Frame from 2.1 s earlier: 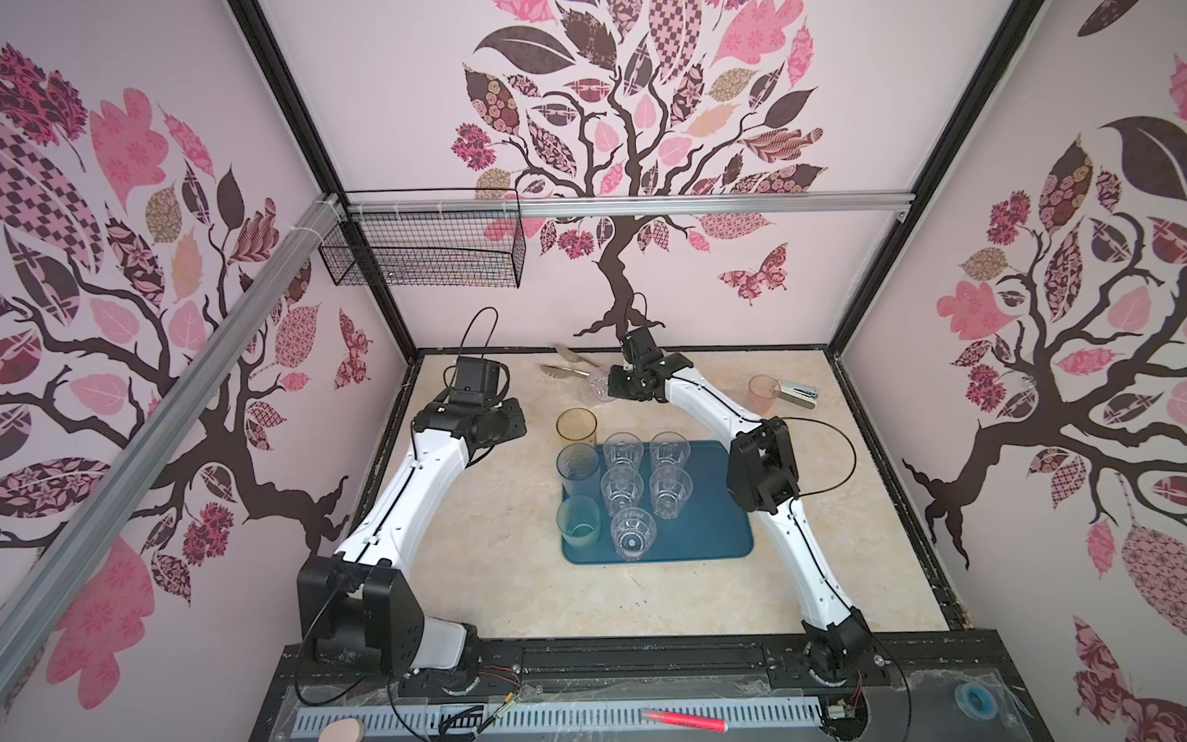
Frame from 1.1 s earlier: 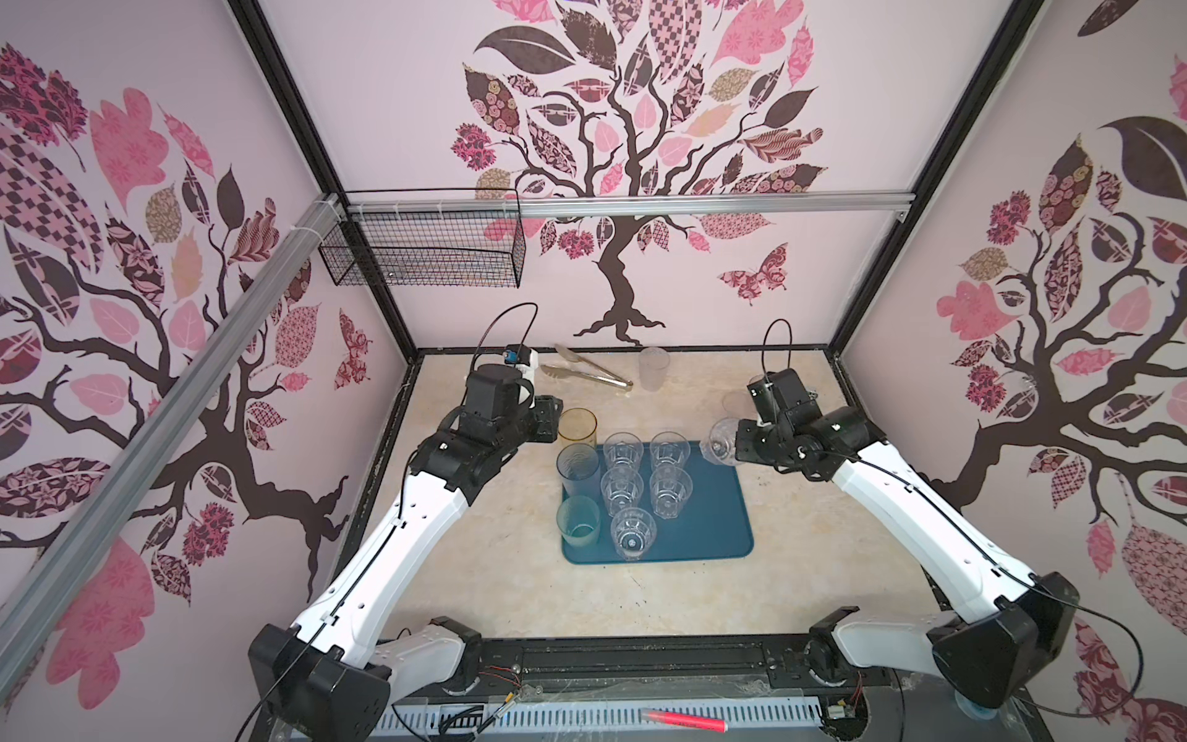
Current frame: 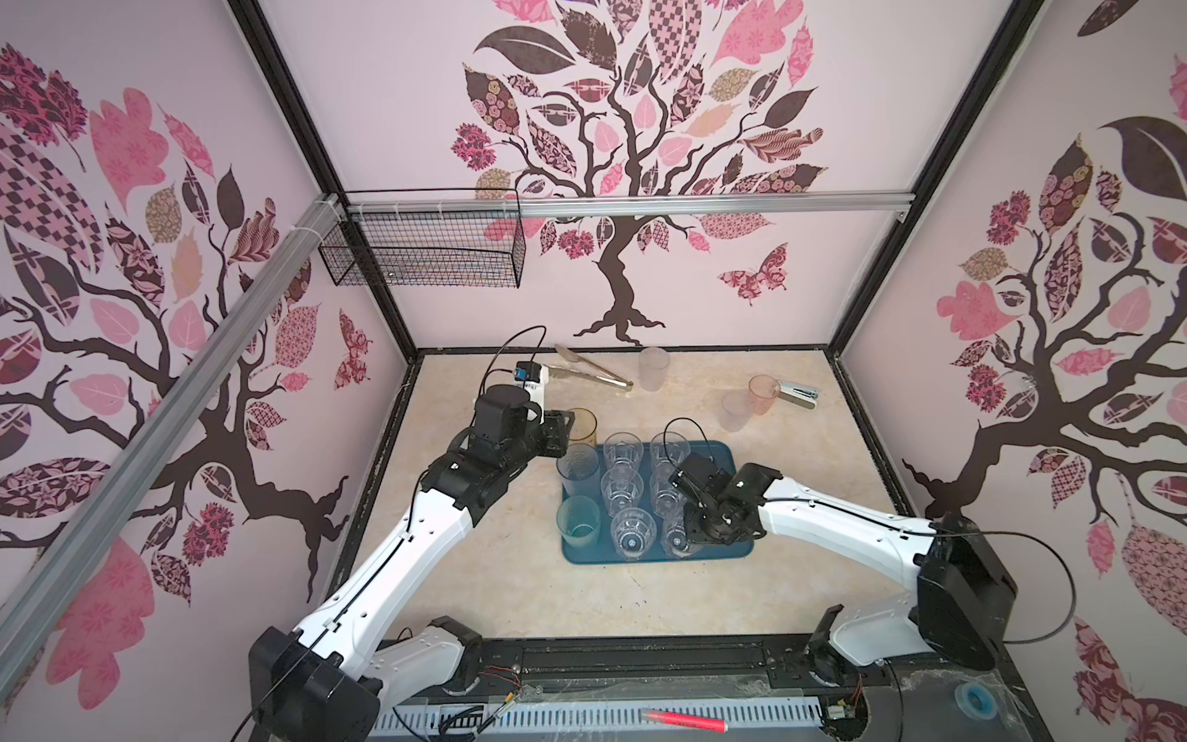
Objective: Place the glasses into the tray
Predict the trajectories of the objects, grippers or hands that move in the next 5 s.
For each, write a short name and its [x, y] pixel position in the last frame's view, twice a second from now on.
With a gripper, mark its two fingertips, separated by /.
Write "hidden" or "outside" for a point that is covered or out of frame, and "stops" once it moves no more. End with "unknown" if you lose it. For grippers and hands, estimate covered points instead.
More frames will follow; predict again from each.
tall frosted glass: [653, 367] [653, 367] [653, 367] [653, 367] [653, 367] [653, 367] [653, 367] [653, 367] [657, 361] [688, 351] [736, 419]
robot's left gripper: [556, 415]/[574, 416] [555, 415]/[573, 416] [551, 420]/[570, 421] [555, 424]/[574, 426] [555, 429]/[574, 430] [554, 436]/[574, 437] [552, 435]/[573, 436] [552, 435]/[572, 436] [548, 431]/[569, 432] [533, 427]/[555, 427] [538, 428]/[559, 428]
robot's right gripper: [700, 534]/[703, 534] [687, 531]/[704, 531] [708, 444]/[734, 450] [742, 382]/[765, 394] [762, 368]/[783, 382] [683, 340]/[706, 349] [657, 350]/[679, 357] [662, 363]/[672, 365] [667, 363]/[669, 363] [708, 346]/[711, 346] [758, 435]/[760, 435]

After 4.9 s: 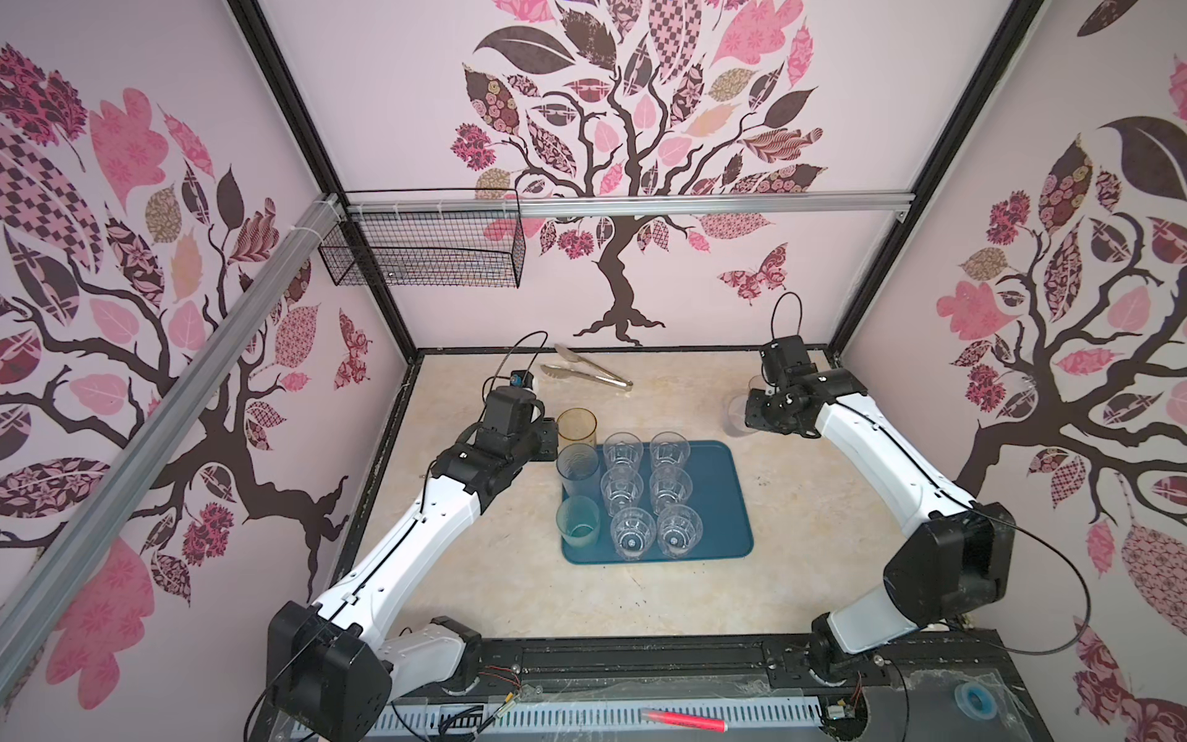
tall frosted glass: [740, 414] [720, 441] [713, 453] stops
pink glass: [762, 393] hidden hidden hidden hidden hidden [762, 393] [759, 392] [764, 388] [779, 380] [766, 445]
robot's right gripper: [759, 418]/[761, 419] [738, 455]/[741, 455] [727, 452]/[732, 452] [717, 441]/[731, 443] [713, 421]/[734, 424] [765, 376]/[792, 394] [763, 377]/[785, 394] [761, 390]/[776, 400] [768, 394]/[770, 396] [792, 390]/[794, 391] [786, 467]/[789, 468]

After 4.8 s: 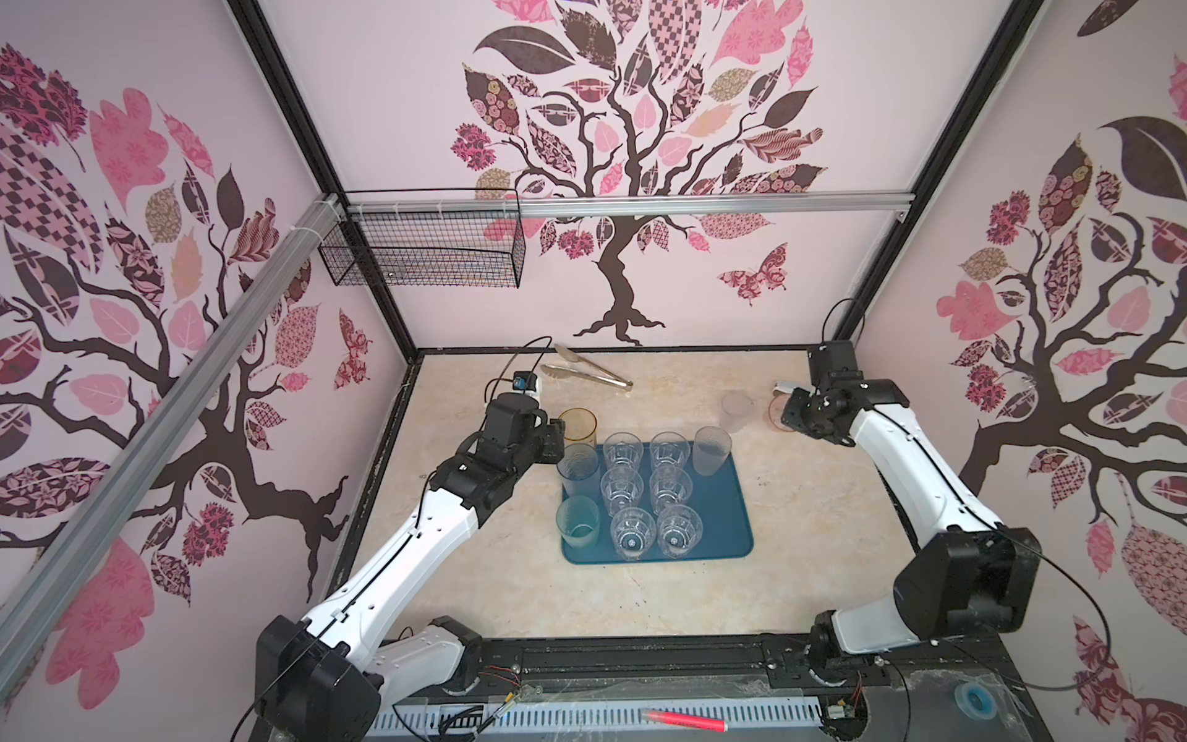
pink glass: [784, 412] [738, 495] [718, 493] stops
short frosted glass: [733, 410] [733, 410] [733, 410] hidden [733, 410] [733, 410] [733, 410] [767, 419] [762, 474] [745, 525] [729, 531]
robot's right gripper: [798, 421]/[801, 422] [756, 499]/[758, 499] [732, 497]/[736, 498] [724, 490]/[741, 492] [750, 406]/[775, 416] [745, 404]/[765, 414] [745, 410]/[748, 412] [782, 416]/[785, 417] [786, 499]/[789, 500] [761, 529]/[764, 530] [744, 534]/[747, 535]

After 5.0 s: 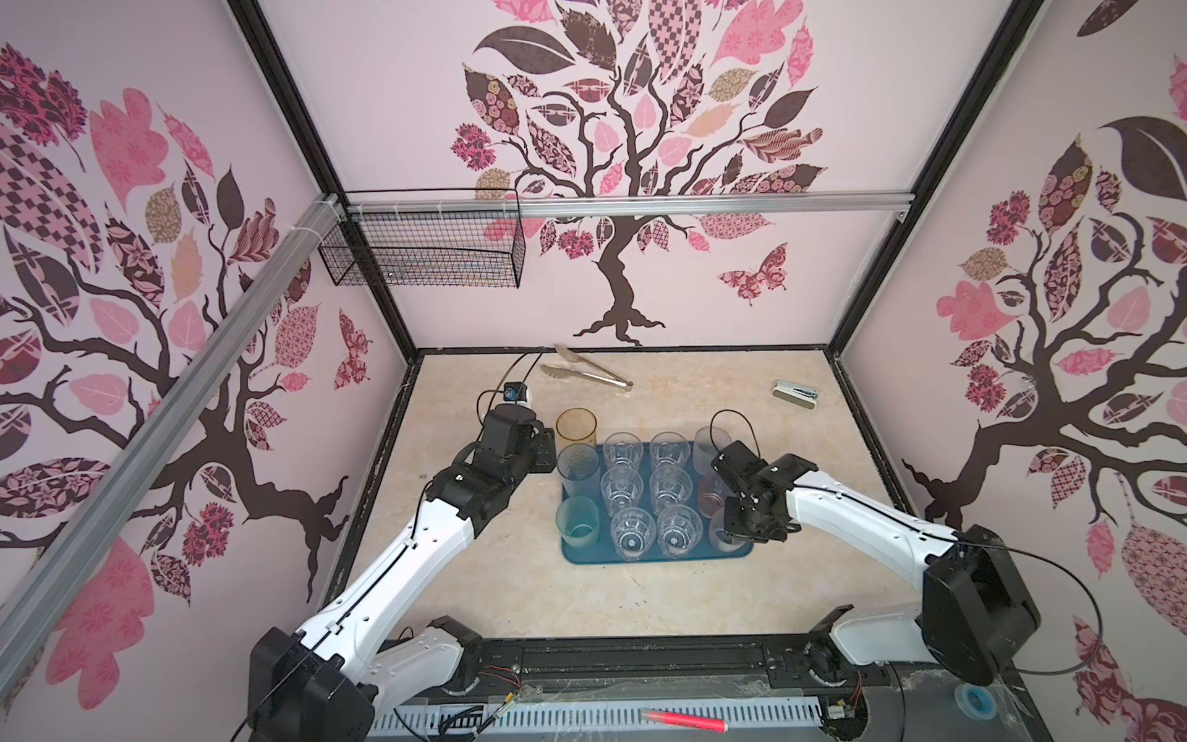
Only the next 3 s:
robot's left gripper: [525, 435]/[554, 435] [522, 437]/[553, 437] [488, 433]/[531, 431] [426, 431]/[470, 416] [437, 452]/[477, 440] stops
robot's right gripper: [744, 534]/[747, 535] [728, 514]/[752, 517] [739, 429]/[789, 441] [763, 419]/[812, 429] [768, 440]/[816, 449] stops

